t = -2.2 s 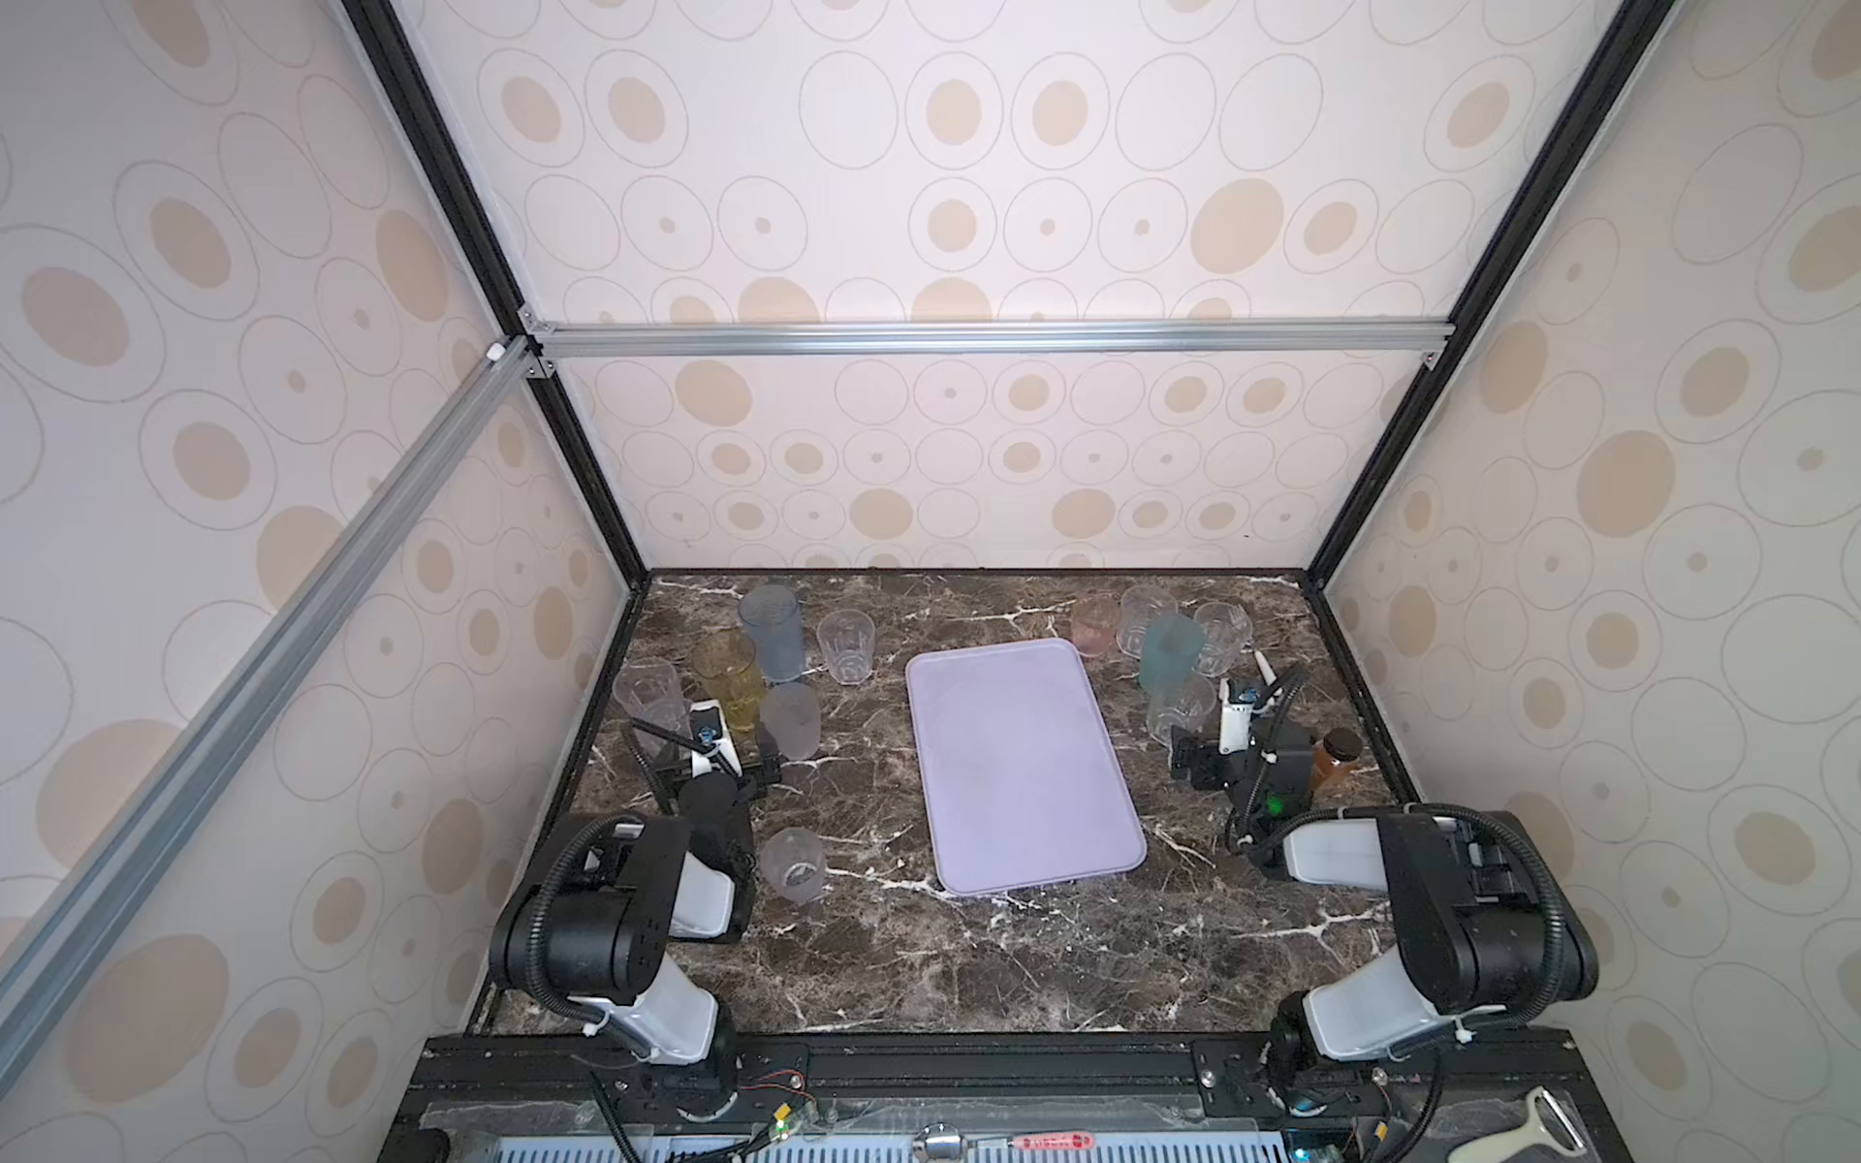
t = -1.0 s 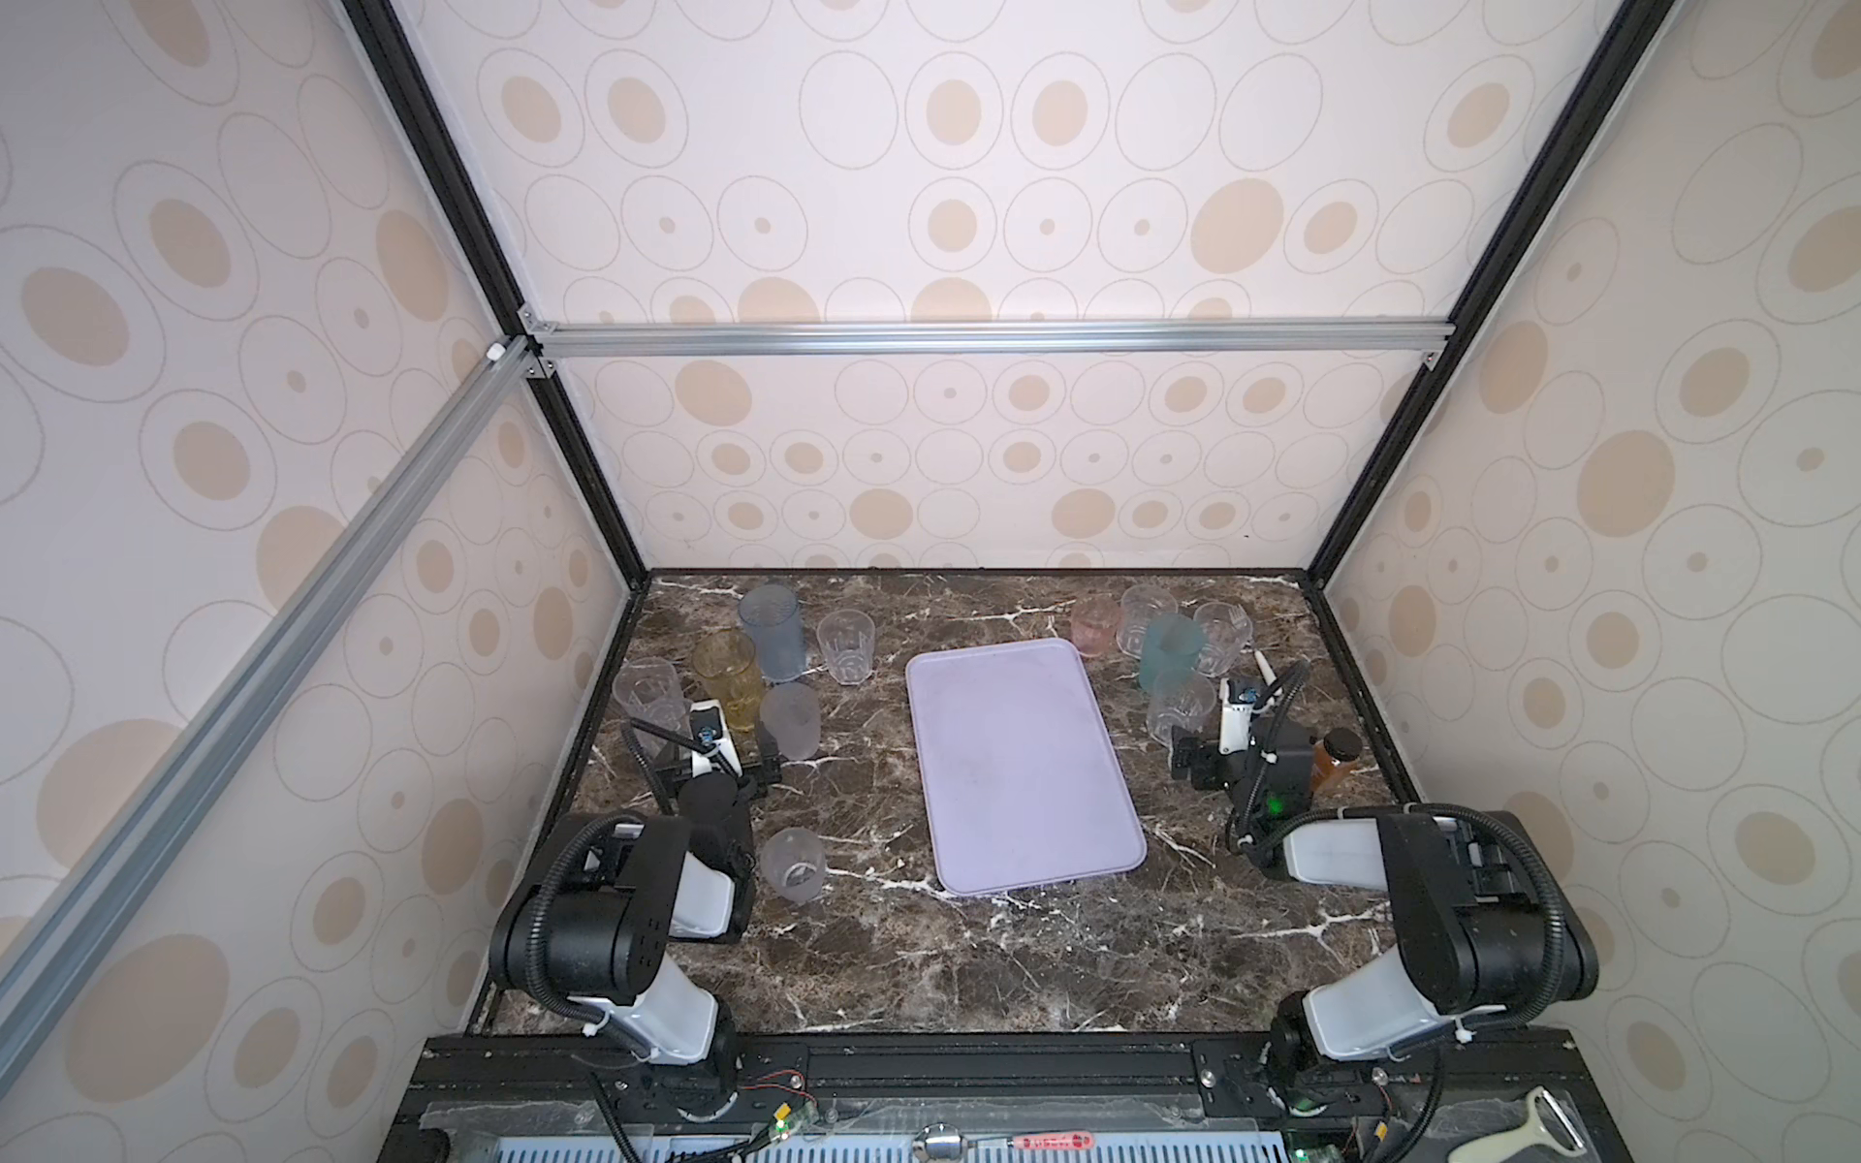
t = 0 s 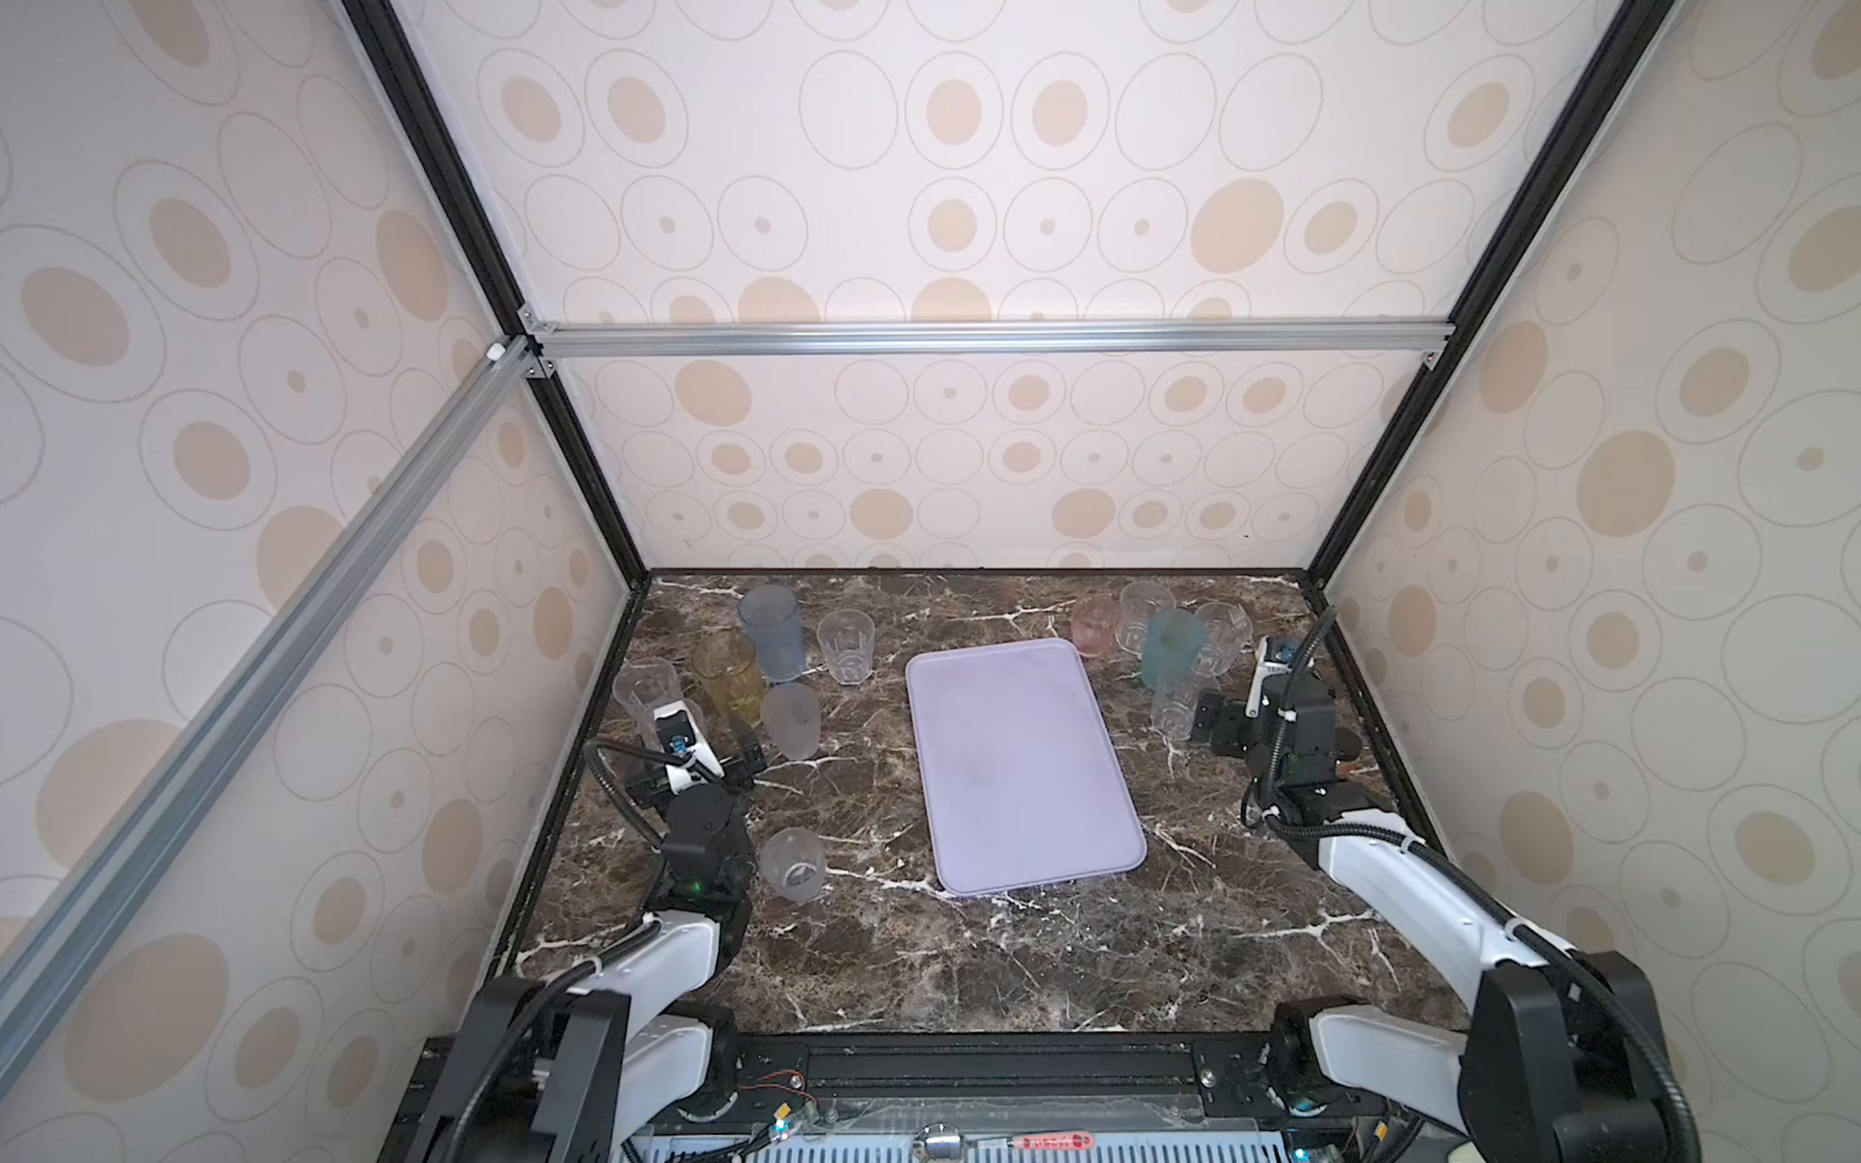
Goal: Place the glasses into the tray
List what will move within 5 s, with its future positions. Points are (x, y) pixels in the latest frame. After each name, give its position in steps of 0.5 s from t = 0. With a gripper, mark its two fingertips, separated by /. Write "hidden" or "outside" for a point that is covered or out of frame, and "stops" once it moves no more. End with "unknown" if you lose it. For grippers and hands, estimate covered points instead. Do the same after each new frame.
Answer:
robot's left gripper: (647, 736)/(727, 708) (652, 678)/(732, 641) (830, 699)/(898, 697) (894, 742)/(961, 751) (884, 732)/(953, 739) (819, 659)/(891, 660) (681, 609)/(744, 594) (685, 629)/(723, 624) (686, 649)/(713, 647) (690, 660)/(708, 658) (698, 665)/(703, 665)
robot's right gripper: (1207, 693)/(1284, 703) (1140, 664)/(1192, 676) (1105, 782)/(1138, 784) (1102, 778)/(1125, 777) (1105, 768)/(1120, 768) (1120, 813)/(1125, 813) (1090, 765)/(1119, 763) (1057, 775)/(1083, 776) (1030, 782)/(1056, 782) (1021, 782)/(1047, 781) (1016, 787)/(1041, 786)

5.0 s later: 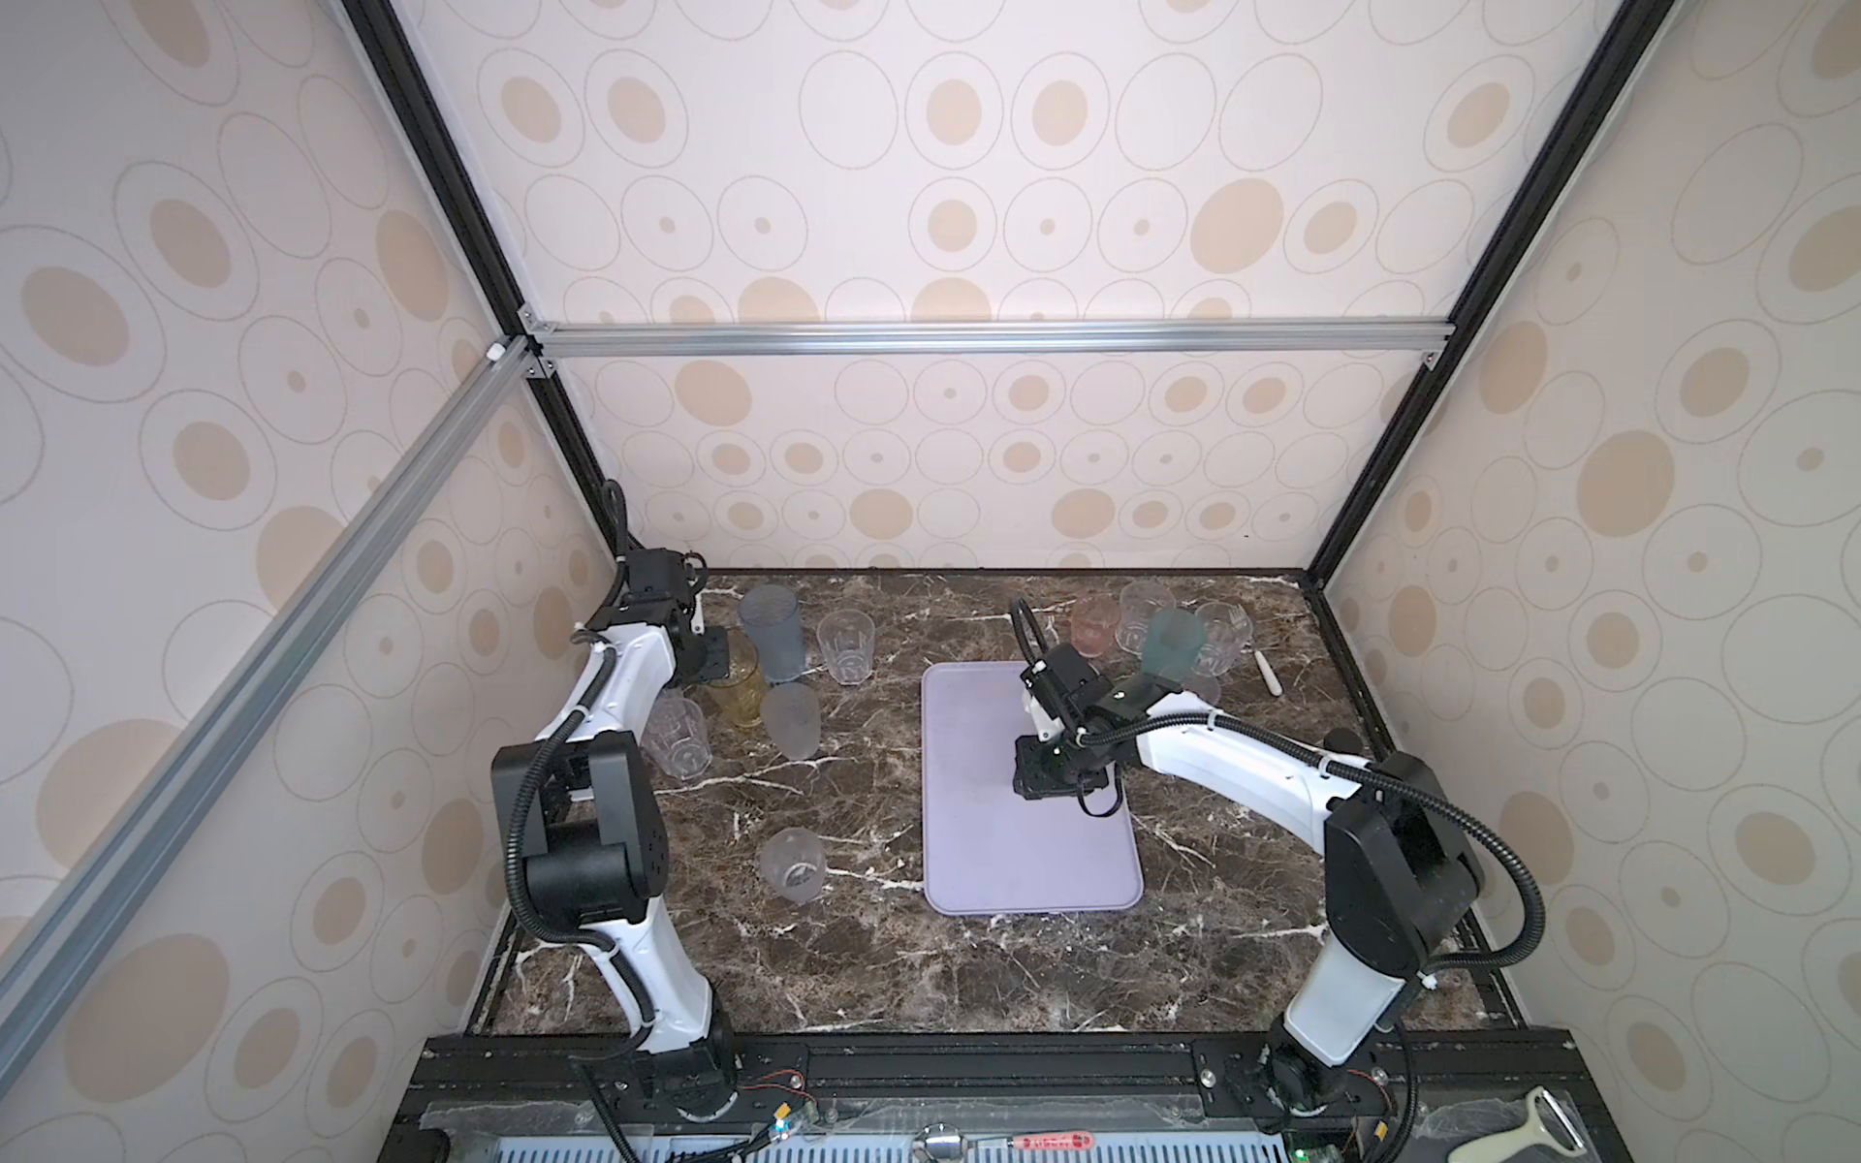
yellow glass: (730, 677) (733, 672) (790, 625) (860, 603) (986, 721) (989, 723) (989, 721) (977, 700) (956, 665) stops
robot's left gripper: (698, 665)/(703, 665) (696, 662)/(699, 662) (684, 656)/(687, 656) (860, 587)/(864, 588) (963, 696)/(965, 697) (967, 692)/(975, 696) (962, 675)/(981, 684) (857, 670)/(886, 677) (794, 665)/(826, 666) (796, 670)/(829, 671) (779, 660)/(818, 660)
robot's right gripper: (1016, 787)/(1041, 786) (1016, 786)/(1041, 784) (1013, 783)/(1039, 782) (1035, 740)/(1058, 739) (1046, 712)/(1072, 714) (1016, 724)/(1041, 729) (1010, 708)/(1028, 709) (1006, 688)/(1008, 688) (981, 647)/(983, 646) (968, 649)/(983, 646) (953, 639)/(982, 634)

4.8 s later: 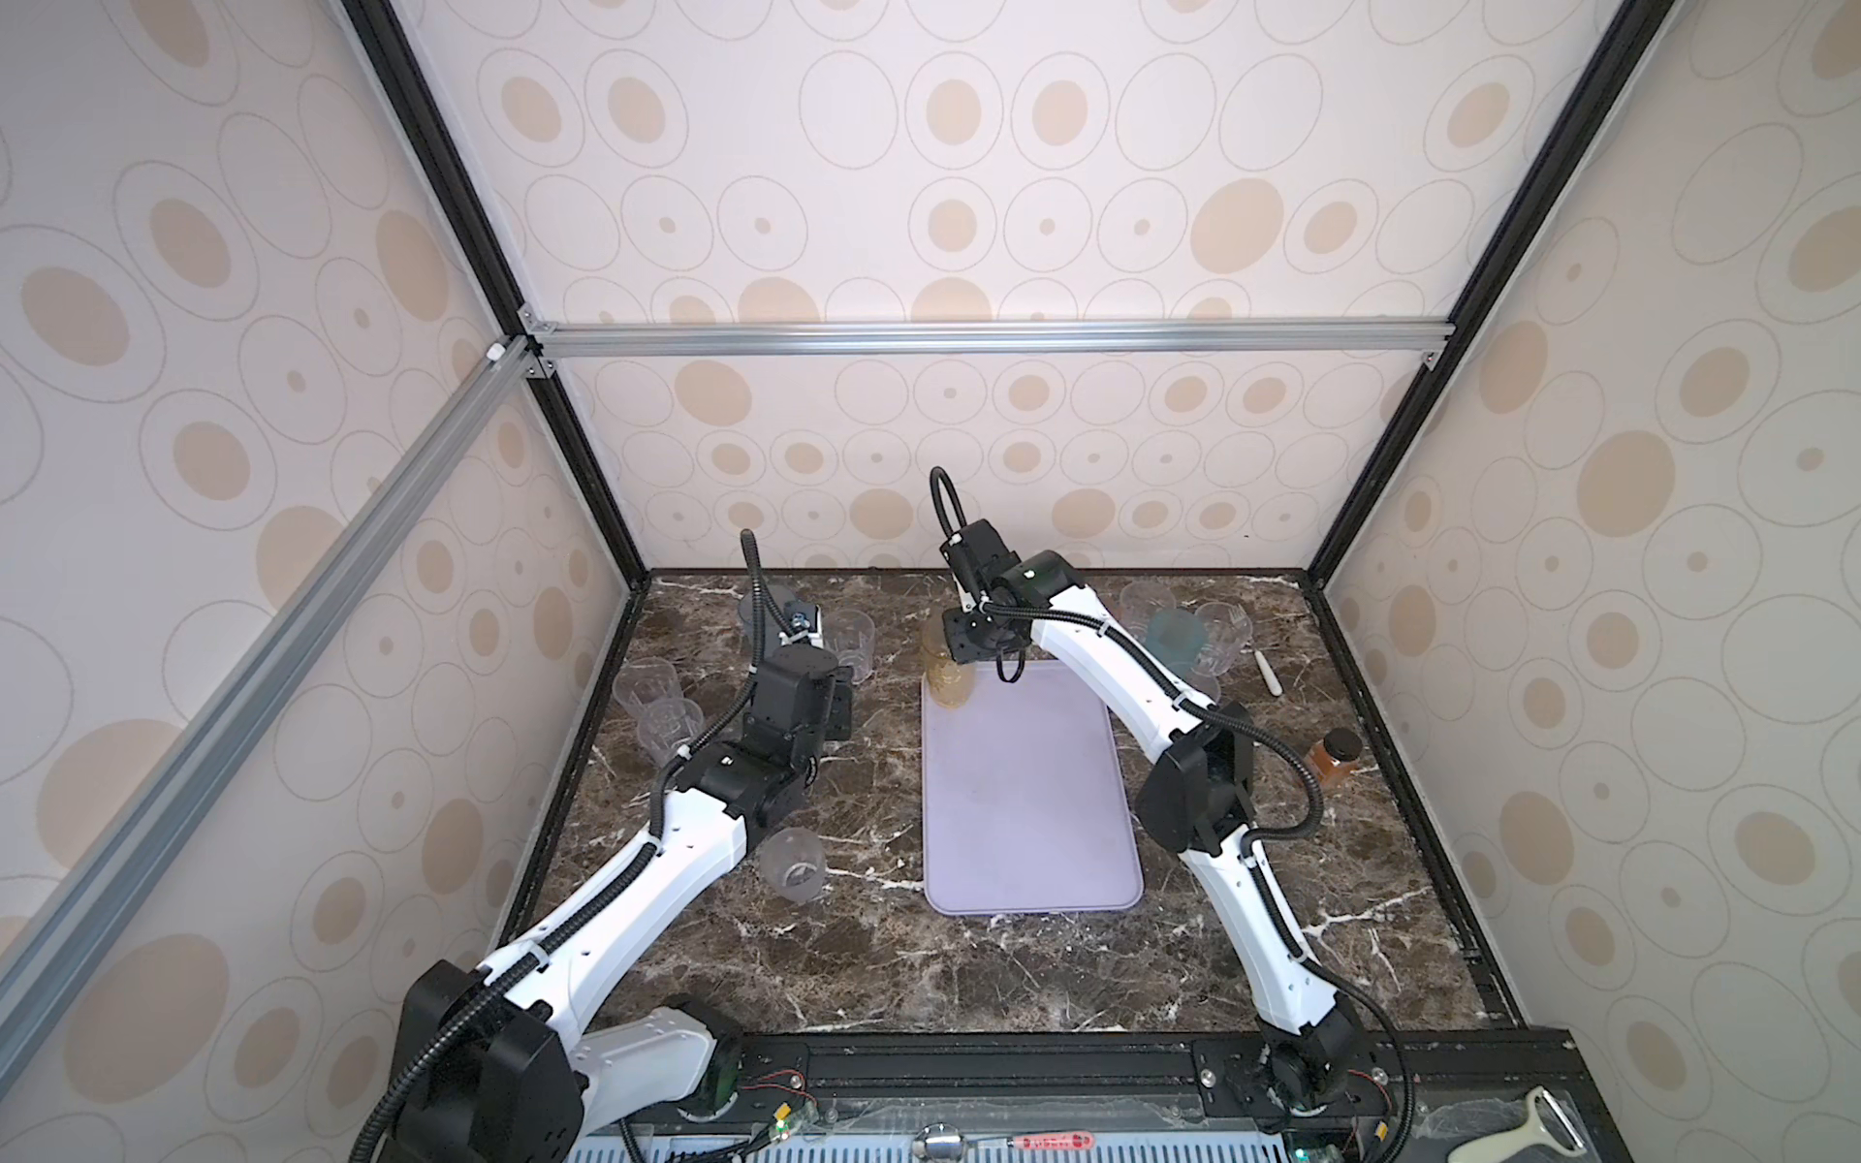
blue frosted glass: (771, 634) (771, 634) (771, 634) (771, 634) (771, 613) (820, 535) (954, 613) (955, 617) (952, 619) (966, 614) (1012, 603)
robot's left gripper: (795, 671)/(830, 672) (723, 610)/(767, 603) (712, 621)/(749, 608) (729, 615)/(753, 608) (739, 616)/(741, 615) (784, 539)/(787, 539) (924, 603)/(927, 603) (934, 605)/(937, 605) (932, 604)/(939, 604) (940, 594)/(957, 593) (965, 580)/(990, 580)
robot's right gripper: (956, 648)/(980, 643) (963, 610)/(994, 607) (999, 682)/(1030, 682) (1000, 698)/(1030, 698) (998, 703)/(1027, 704) (979, 673)/(1009, 669) (968, 609)/(1008, 600) (973, 594)/(1001, 586) (986, 590)/(991, 588) (1002, 582)/(1004, 581) (1052, 581)/(1054, 581)

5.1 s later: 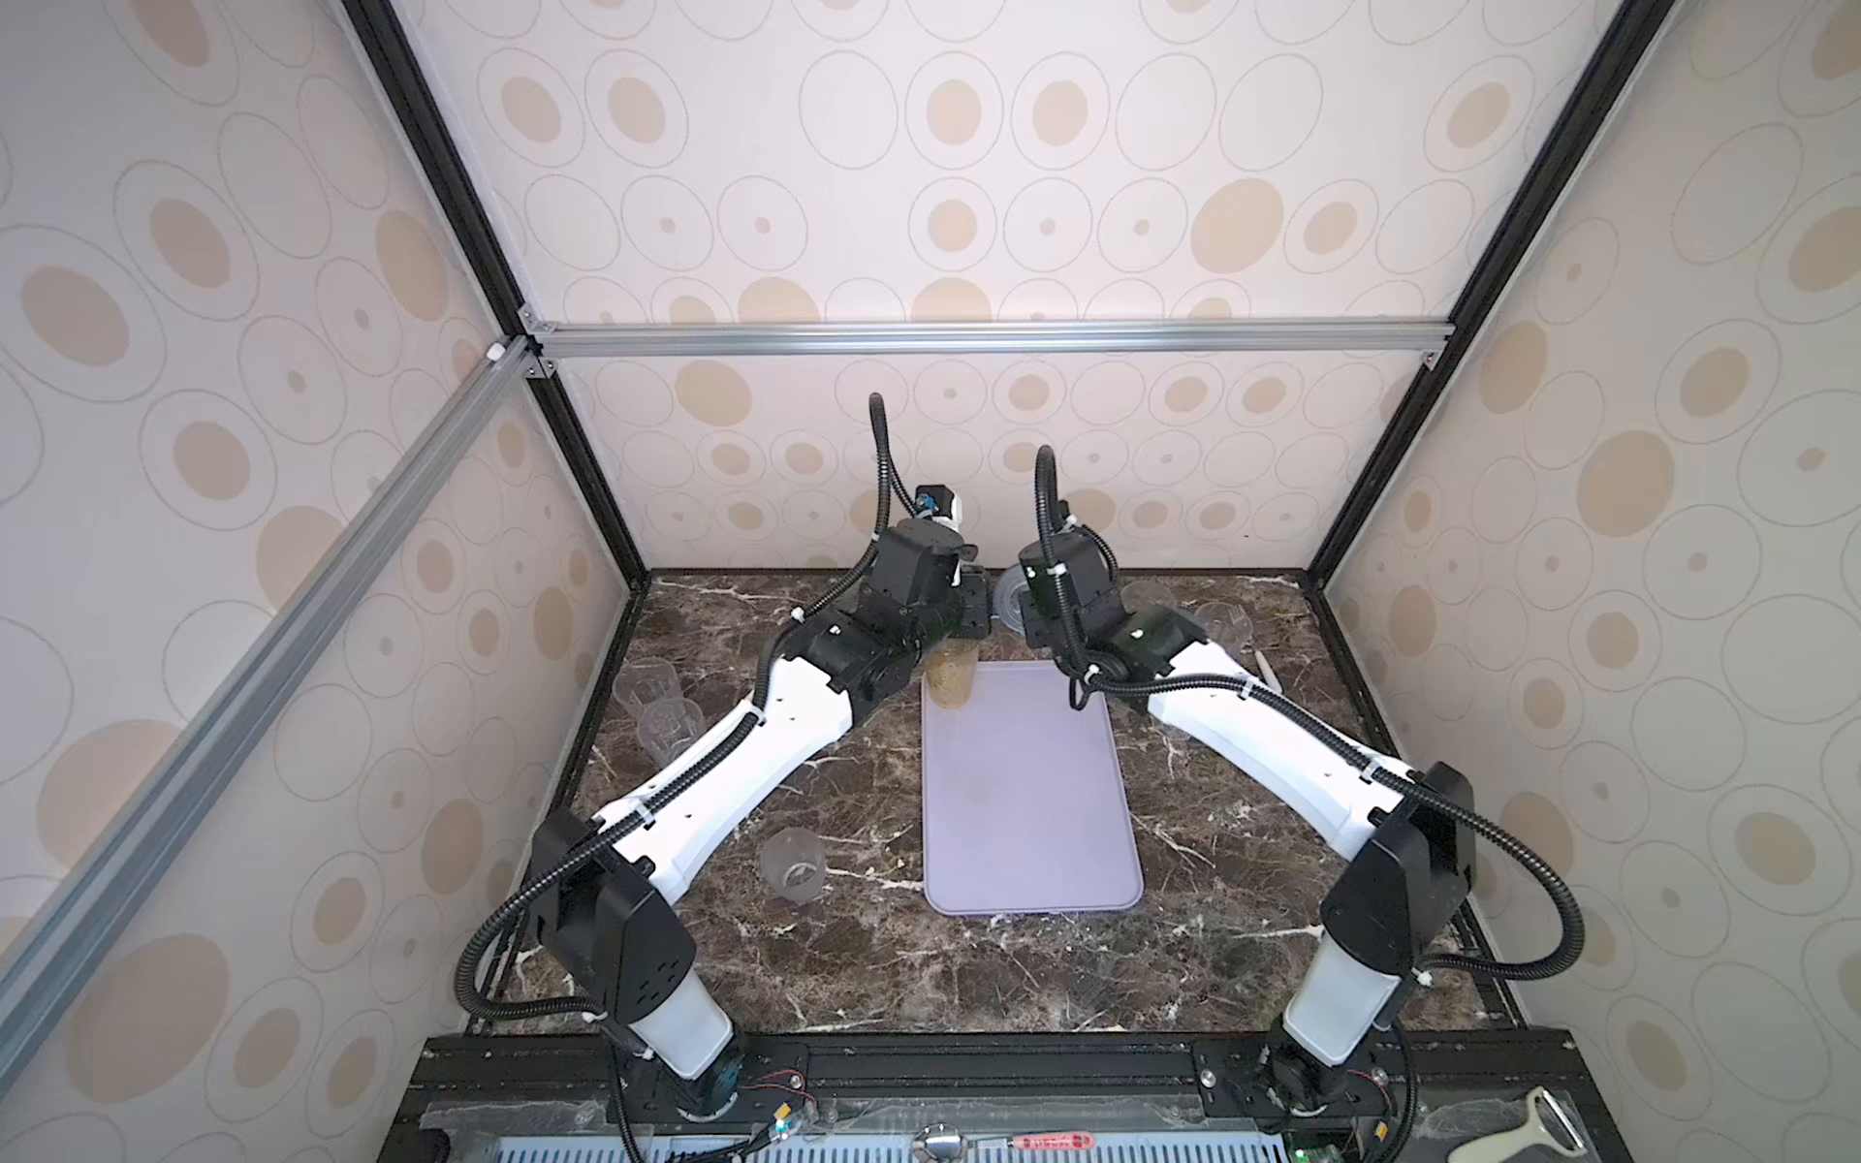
blue frosted glass: (1018, 602) (1055, 621) (1025, 664) stops
robot's left gripper: (959, 578)/(986, 579) (880, 629)/(921, 637) (882, 654)/(921, 664) (887, 652)/(925, 664) (890, 653)/(927, 665) (890, 654)/(929, 666) (890, 647)/(941, 660) (986, 687)/(1043, 720) (994, 711)/(1046, 744) (978, 715)/(1031, 746) (971, 713)/(1025, 743)
robot's right gripper: (1061, 584)/(1064, 583) (1096, 607)/(1098, 607) (1054, 643)/(1055, 643) (1047, 637)/(1049, 637) (1045, 636)/(1047, 636) (1031, 635)/(1049, 634) (1030, 619)/(1056, 619) (1180, 619)/(1213, 634) (1209, 639)/(1233, 657) (1202, 628)/(1220, 640) (1188, 645)/(1198, 649)

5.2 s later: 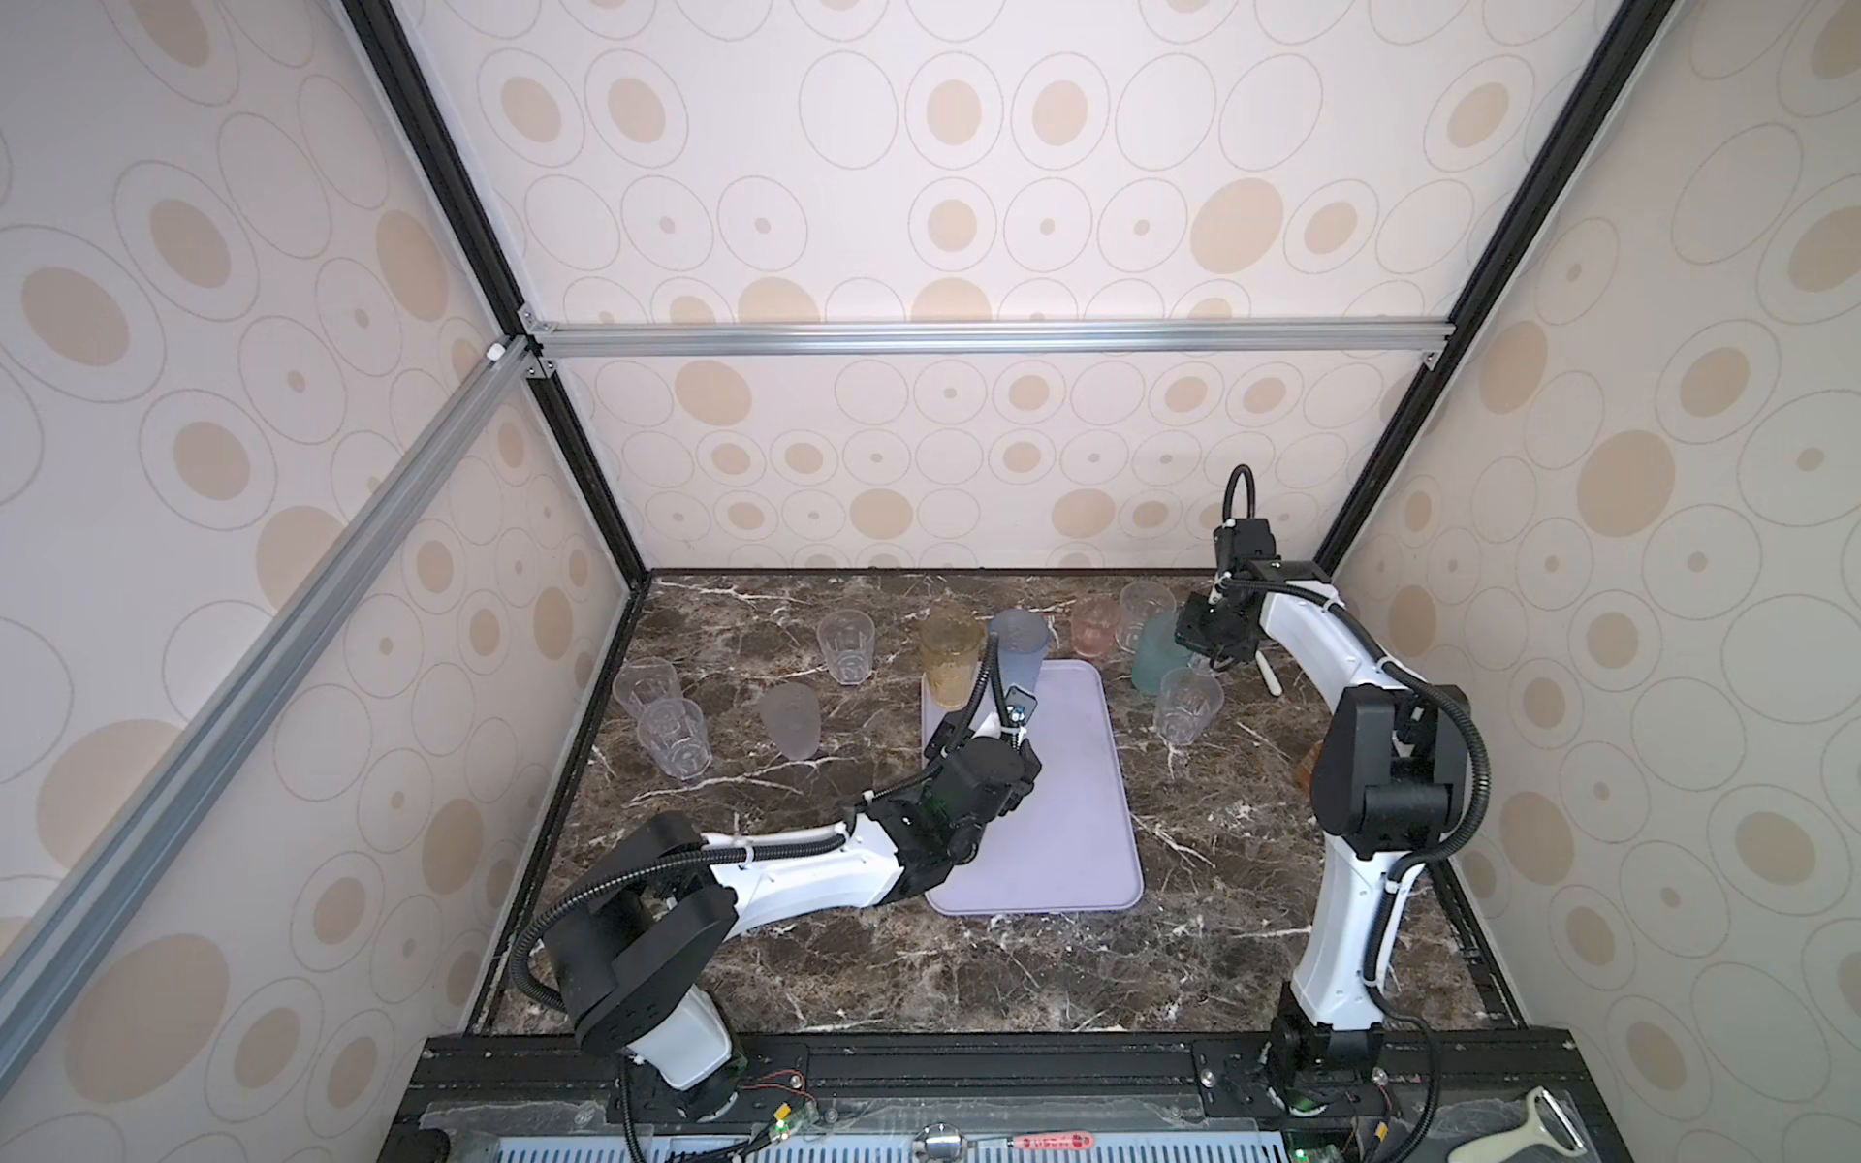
teal frosted glass: (1163, 651) (1146, 611) (1116, 639) (1084, 672) stops
robot's left gripper: (970, 712)/(1024, 742) (955, 690)/(1012, 717) (883, 686)/(942, 708) (894, 716)/(950, 740) (895, 721)/(950, 745) (895, 722)/(950, 746) (875, 692)/(933, 708) (733, 665)/(791, 661) (745, 630)/(791, 622) (792, 634)/(830, 630) (807, 630)/(838, 627)
robot's right gripper: (1190, 645)/(1194, 647) (1185, 606)/(1187, 606) (1126, 634)/(1127, 634) (1109, 665)/(1110, 665) (1102, 646)/(1103, 646) (1095, 648)/(1112, 647) (1092, 637)/(1116, 639) (1014, 687)/(1038, 687) (994, 719)/(1018, 718) (988, 739)/(1012, 737) (982, 750)/(1006, 748)

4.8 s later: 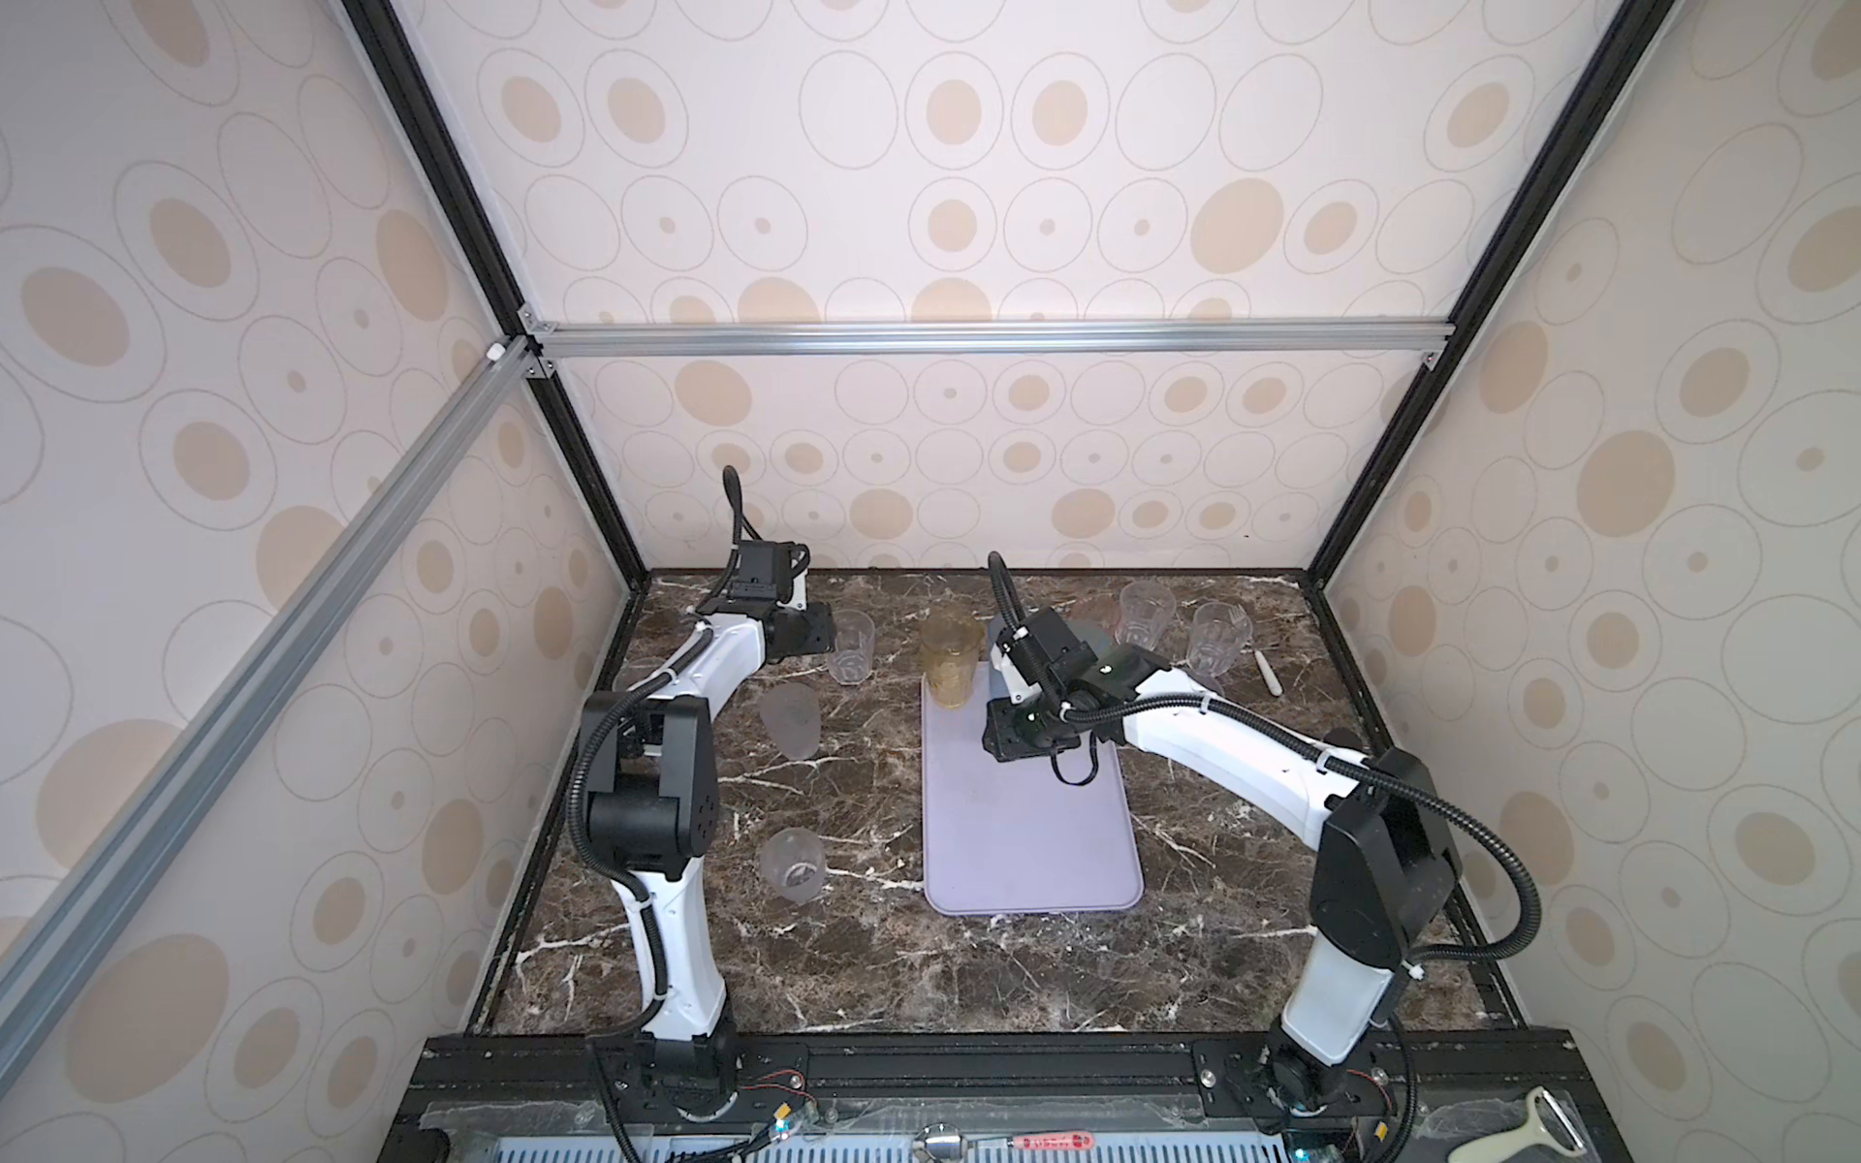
clear faceted glass: (846, 645) (846, 645) (848, 633) (819, 626) (901, 700) (938, 737) (952, 751) (956, 755) (959, 743) (950, 732) (948, 730)
robot's left gripper: (803, 633)/(837, 629) (823, 627)/(846, 626) (828, 630)/(831, 630) (795, 626)/(798, 625) (878, 709)/(882, 709) (918, 747)/(921, 747) (923, 751)/(932, 751) (928, 741)/(945, 741) (892, 747)/(915, 747) (833, 746)/(864, 744) (827, 745)/(863, 744)

